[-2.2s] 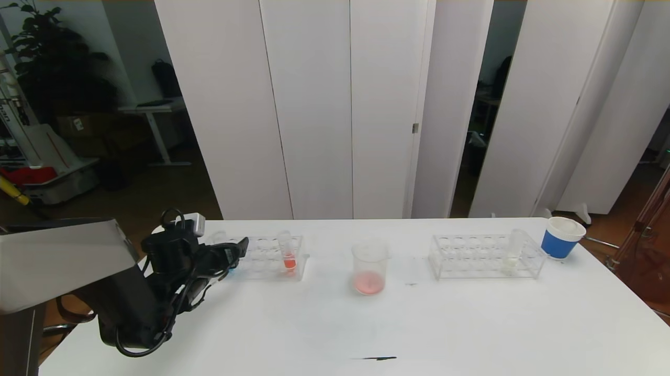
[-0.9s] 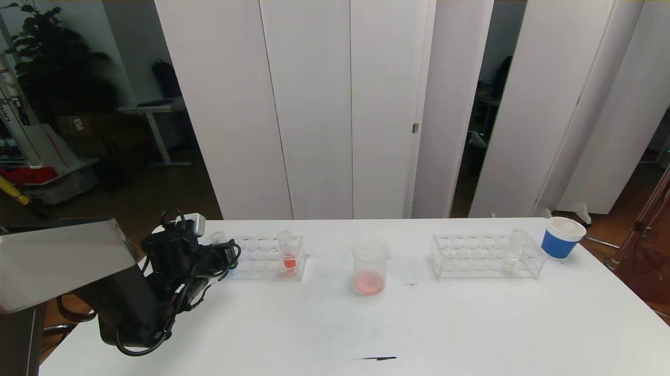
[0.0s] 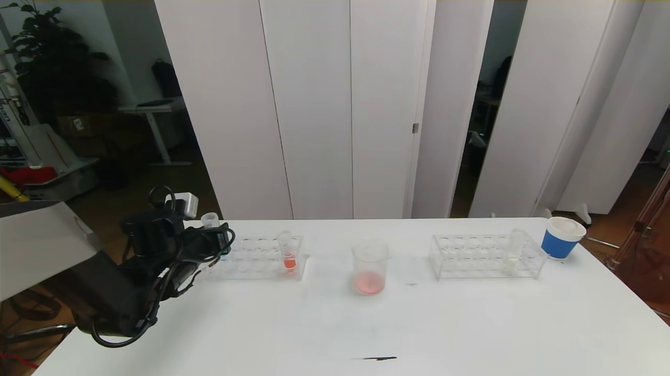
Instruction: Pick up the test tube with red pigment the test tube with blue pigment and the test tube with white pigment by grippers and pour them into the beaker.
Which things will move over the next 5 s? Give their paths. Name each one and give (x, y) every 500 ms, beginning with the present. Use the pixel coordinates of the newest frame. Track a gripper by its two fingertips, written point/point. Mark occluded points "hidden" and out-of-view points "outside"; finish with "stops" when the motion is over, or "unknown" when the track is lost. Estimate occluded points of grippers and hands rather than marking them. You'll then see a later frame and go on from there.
test tube with blue pigment: (218, 238) (202, 209) (225, 190) (270, 183) (314, 183) (339, 189) (352, 200) (359, 201) stops
black robot gripper: (209, 227)/(227, 223) (195, 199)/(214, 197) (219, 180)/(241, 178) (265, 172)/(287, 174) (311, 172)/(332, 180) (342, 175)/(355, 193) (364, 188)/(362, 207) (374, 190)/(366, 208) (373, 193)/(362, 210) stops

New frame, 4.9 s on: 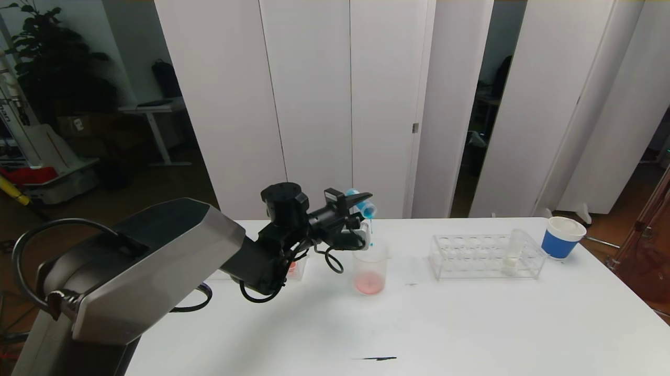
test tube with blue pigment: (360, 203) (360, 202) (360, 202) (360, 202) (359, 201) (358, 201) (355, 198) (344, 190) (309, 172) (229, 189) (206, 224)
black robot gripper: (373, 194)/(360, 210) (372, 192)/(359, 209) (372, 193)/(359, 209) (372, 194)/(358, 210) (371, 193)/(357, 209) (371, 192)/(356, 208) (366, 189)/(354, 205) (346, 177)/(346, 194) (303, 160)/(318, 173) (224, 177)/(247, 178) (199, 211)/(221, 209)

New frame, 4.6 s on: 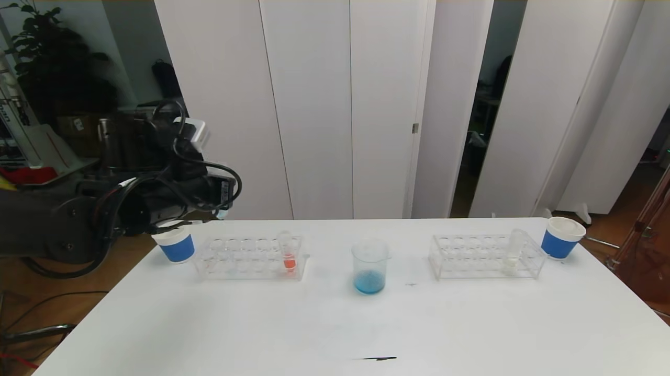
test tube with blue pigment: (213, 195) (205, 231) (187, 211) (135, 163) (144, 183) (160, 207) (167, 223) (173, 232) (175, 237) stops
black robot gripper: (208, 183)/(232, 182) (197, 218)/(219, 216) (179, 200)/(203, 197) (130, 153)/(152, 149) (138, 175)/(158, 172) (153, 199)/(172, 196) (159, 214)/(181, 210) (155, 216)/(193, 212) (149, 211)/(191, 207) (140, 202)/(183, 198) (121, 206)/(174, 204)

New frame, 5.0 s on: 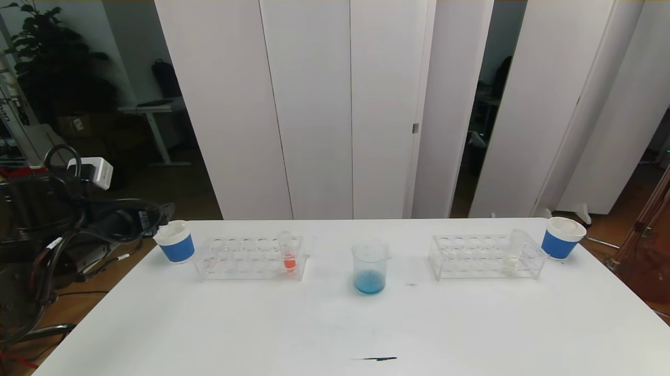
black robot gripper: (121, 206)/(174, 204) (47, 248)/(132, 250) outside outside outside outside outside outside outside outside outside

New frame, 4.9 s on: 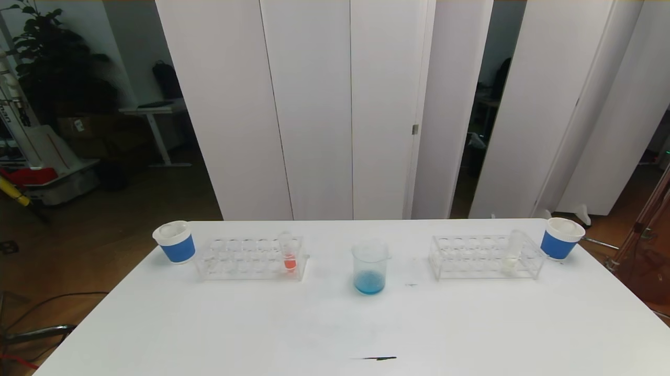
black robot gripper: outside outside (60, 166)/(139, 169) (181, 189)/(242, 193) (230, 221)/(281, 226) (247, 248)/(294, 250) (256, 242)/(298, 243) (261, 237)/(299, 236) (267, 239)/(298, 237) (277, 240)/(296, 236) (278, 241)/(294, 238)

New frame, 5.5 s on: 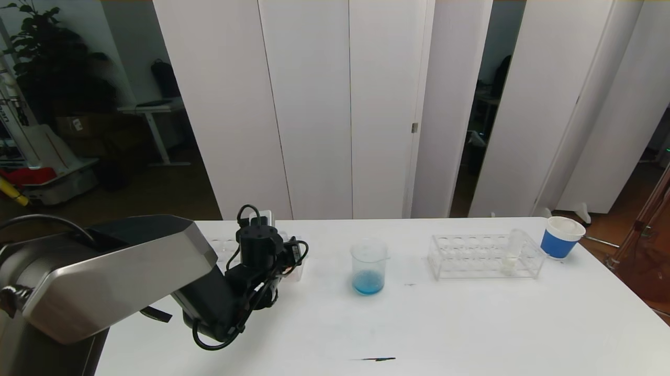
test tube with red pigment: (285, 253) (282, 243) (278, 234) (278, 223) (284, 210) (304, 202) (342, 201) (355, 197) (347, 198) (346, 202) (351, 204)
black robot gripper: (278, 241)/(294, 238) (275, 231)/(291, 228) (271, 221)/(289, 218) (270, 210)/(289, 207) (276, 197)/(296, 196) (298, 188)/(318, 189) (339, 183)/(358, 187) (358, 178)/(376, 190) (355, 187)/(364, 208) (360, 192)/(356, 212) (365, 192)/(357, 211)

